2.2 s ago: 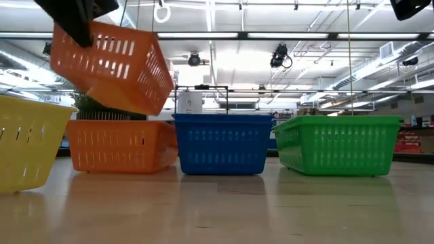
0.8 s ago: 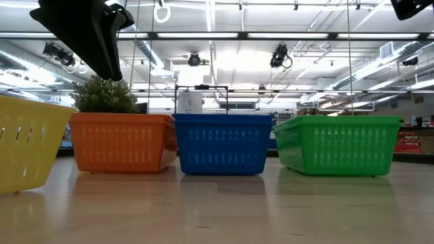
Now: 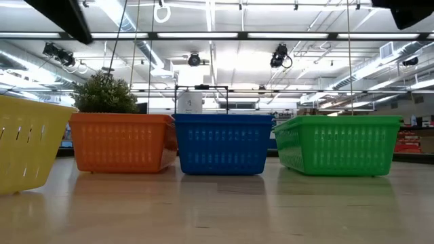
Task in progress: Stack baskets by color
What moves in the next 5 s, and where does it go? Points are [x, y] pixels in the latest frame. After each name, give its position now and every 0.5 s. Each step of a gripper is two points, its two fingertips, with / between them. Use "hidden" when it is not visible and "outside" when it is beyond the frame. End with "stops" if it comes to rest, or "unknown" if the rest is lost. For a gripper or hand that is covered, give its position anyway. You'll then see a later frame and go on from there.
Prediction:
yellow plastic basket: [15, 143] [15, 143] [15, 143] [15, 143] [15, 143] hidden hidden hidden [251, 8] [356, 7] [415, 66]
robot's left gripper: [90, 42]/[88, 42] outside outside outside outside/[37, 16] outside outside outside outside outside [427, 68]/[428, 68]
robot's right gripper: outside/[370, 3] [342, 26]/[329, 38] outside/[295, 6] outside/[286, 12] outside/[290, 9] [307, 3]/[292, 17] [322, 2]/[303, 13] outside outside outside outside

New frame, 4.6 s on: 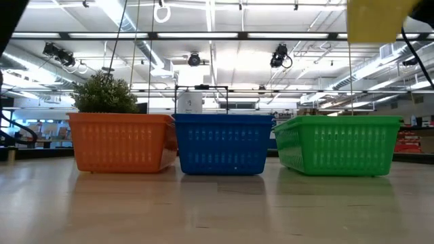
blue plastic basket stack: [223, 144] [223, 144] [223, 144] [223, 144] [223, 144] [223, 144] [223, 144] [223, 144] [223, 144] [220, 144] [213, 144]
green plastic basket stack: [336, 145] [336, 145] [335, 144] [328, 141] [322, 145] [323, 145] [323, 145] [323, 145] [321, 145] [315, 145] [307, 145]
yellow plastic basket: [382, 7] [416, 74] [420, 111] [417, 136] [417, 146] [422, 149] [422, 149] [420, 149] [411, 149] [400, 149] [396, 149]
robot's left gripper: outside [428, 73]/[430, 72] outside outside outside [289, 51]/[296, 48] outside [83, 39]/[83, 39] [58, 64]/[58, 64] [58, 64]/[59, 64] [43, 82]/[44, 82]
robot's right gripper: outside outside outside outside outside outside [415, 96]/[412, 103] [420, 138]/[420, 138] [362, 142]/[362, 142] [334, 132]/[334, 133] [389, 135]/[389, 135]

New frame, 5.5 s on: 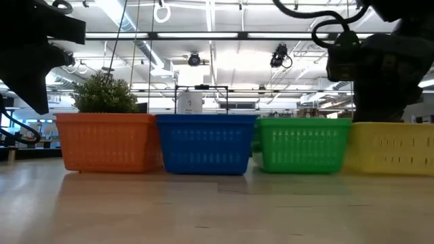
orange plastic basket: [111, 141] [111, 141] [104, 141] [99, 141] [99, 141] [107, 141] stops
orange plastic basket: [111, 146] [111, 146] [104, 146] [99, 146] [99, 146] [107, 146] stops
blue plastic basket stack: [206, 144] [206, 144] [199, 144] [194, 144] [194, 144] [202, 144] stops
robot's left gripper: [45, 112]/[45, 113] [55, 80]/[56, 80] [83, 63]/[83, 63] [76, 65]/[76, 65] [24, 131]/[24, 131] [61, 130]/[61, 130] [57, 70]/[57, 70] [91, 80]/[93, 87] [93, 116]/[88, 119] [87, 139]/[82, 144] [93, 77]/[92, 77]
robot's right gripper: [349, 146]/[349, 146] [332, 105]/[332, 105] [267, 130]/[267, 130] [262, 106]/[262, 106] [328, 72]/[327, 72] [354, 45]/[354, 45] [377, 87]/[377, 87] outside [398, 16]/[397, 17] [372, 19]/[370, 20] outside

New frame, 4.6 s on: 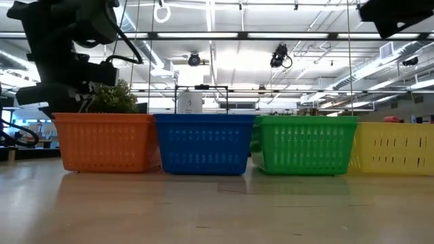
yellow plastic basket: hidden [153, 41] [213, 61] [247, 69] [253, 72] [259, 80] [279, 82] [340, 58] [385, 77] [386, 109] [390, 130]
robot's left gripper: [85, 140]/[82, 143] [110, 52]/[110, 51] [195, 58]/[195, 57] [235, 66]/[235, 66] [235, 66]/[235, 66] [236, 65]/[236, 65] [205, 37]/[209, 37] outside [134, 19]/[143, 20] [132, 23]/[142, 23] [133, 23]/[142, 23]
robot's right gripper: [359, 18]/[358, 19] outside outside [259, 37]/[254, 37] [263, 52]/[261, 52] [267, 58]/[266, 58] [286, 77]/[286, 77] [388, 13]/[387, 13] [433, 49]/[431, 49] [417, 86]/[415, 86] outside/[428, 113]

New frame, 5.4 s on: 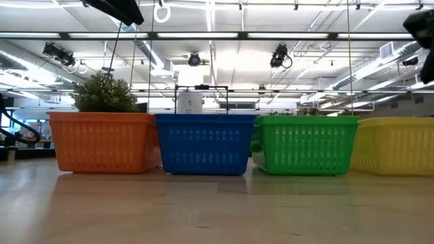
orange plastic basket: [107, 141] [107, 141] [103, 141] [94, 140] [92, 140] [103, 140] [109, 140] stops
orange plastic basket: [107, 146] [107, 146] [103, 146] [95, 146] [93, 146] [104, 146] [109, 146] stops
blue plastic basket stack: [204, 144] [204, 144] [202, 143] [196, 143] [194, 143] [205, 144] stops
green plastic basket stack: [303, 145] [303, 145] [300, 145] [293, 144] [290, 144] [300, 144] stops
yellow plastic basket: [395, 148] [395, 148] [391, 147] [385, 146] [378, 147] [391, 147] stops
yellow plastic basket: [395, 144] [395, 144] [391, 143] [385, 142] [378, 143] [391, 143] stops
robot's left gripper: [133, 23]/[142, 23] [133, 23]/[143, 23] [134, 23]/[144, 23] [120, 36]/[128, 36] [49, 84]/[50, 85] [54, 152]/[54, 152] [90, 156]/[90, 156] [74, 134]/[74, 134] [86, 142]/[86, 142] [79, 113]/[79, 113] [146, 62]/[146, 61]
robot's right gripper: outside/[425, 90] outside/[415, 128] [410, 132]/[407, 131] [400, 128]/[393, 127] [412, 101]/[391, 101] [415, 134]/[414, 134] [414, 147]/[414, 147] [433, 150]/[433, 150] [405, 138]/[405, 139] [414, 121]/[414, 122] [381, 72]/[381, 73]

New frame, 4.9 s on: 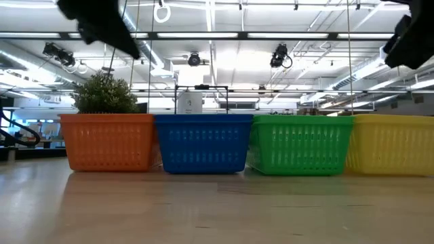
orange plastic basket: [112, 141] [112, 141] [110, 141] [101, 140] stops
orange plastic basket: [113, 146] [113, 146] [110, 146] [101, 146] stops
robot's left gripper: [137, 57]/[137, 57] [132, 104]/[132, 103] [140, 107]/[140, 107] [125, 130]/[124, 130] [147, 45]/[147, 45] [143, 63]/[143, 63] [174, 55]/[174, 54] [146, 45]/[146, 45] [118, 65]/[118, 65] [112, 65]/[112, 65] [110, 59]/[110, 59]
robot's right gripper: [387, 68]/[387, 69] [379, 126]/[379, 127] [377, 119]/[377, 120] [374, 120]/[374, 120] [387, 43]/[387, 44] [372, 23]/[372, 24] [366, 26]/[366, 26] [356, 46]/[356, 46] [353, 51]/[350, 53] stops

